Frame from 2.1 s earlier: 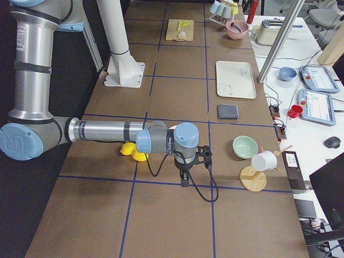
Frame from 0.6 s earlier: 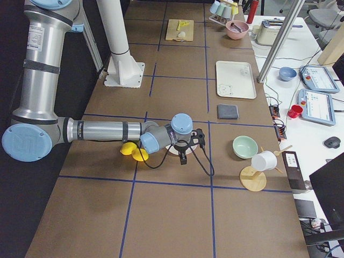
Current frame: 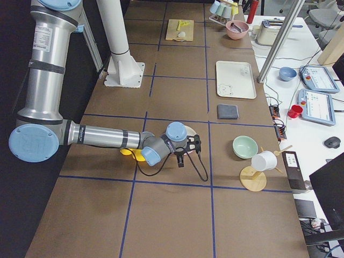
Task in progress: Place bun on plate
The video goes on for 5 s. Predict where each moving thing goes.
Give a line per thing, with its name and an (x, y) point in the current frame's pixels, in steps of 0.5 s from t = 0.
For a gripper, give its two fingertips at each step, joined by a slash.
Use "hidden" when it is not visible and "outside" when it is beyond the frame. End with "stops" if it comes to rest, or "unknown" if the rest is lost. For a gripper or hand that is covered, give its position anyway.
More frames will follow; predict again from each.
round cream plate: (181, 140) (181, 140) (181, 136) (182, 130) (190, 102) (188, 87) (184, 75) (183, 71) (184, 73) stops
robot's right gripper: (181, 148)/(181, 162) (180, 147)/(181, 160) (179, 151)/(180, 154) (183, 140)/(183, 141) (192, 107)/(192, 107) (190, 81)/(190, 82) (183, 77)/(182, 77) (183, 81)/(183, 82) (185, 81)/(185, 85) (196, 79)/(194, 89) (207, 93)/(208, 105)

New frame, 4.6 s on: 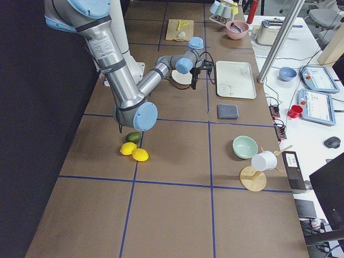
small white bun: (182, 34) (182, 34) (182, 34) (182, 34) (182, 34) (182, 34) (182, 34) (182, 34) (182, 34) (184, 42) (186, 49)
robot's left gripper: outside/(187, 1) outside/(190, 1) outside/(194, 2) outside/(194, 2) (197, 5)/(194, 10) (192, 20)/(190, 24) (186, 30)/(184, 35) (184, 32)/(182, 37) (182, 36)/(181, 38) (182, 37)/(182, 38) (188, 42)/(188, 43)
robot's right gripper: (198, 80)/(196, 90) (208, 98)/(210, 109) (206, 130)/(211, 144) (185, 161)/(188, 179) (176, 162)/(178, 181) (176, 163)/(177, 182) stops

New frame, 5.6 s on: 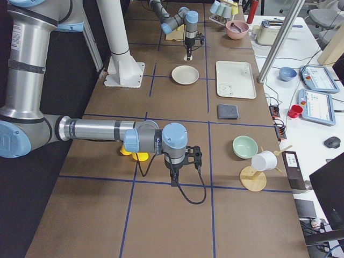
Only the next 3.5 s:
small white bun: (188, 58) (184, 67) (181, 74) stops
robot's left gripper: (188, 59)/(188, 61) (184, 71)/(184, 72) (181, 76)/(182, 79) (183, 71)/(184, 78) (187, 53)/(186, 59) (192, 23)/(188, 28) (193, 1)/(190, 6) outside/(186, 2)

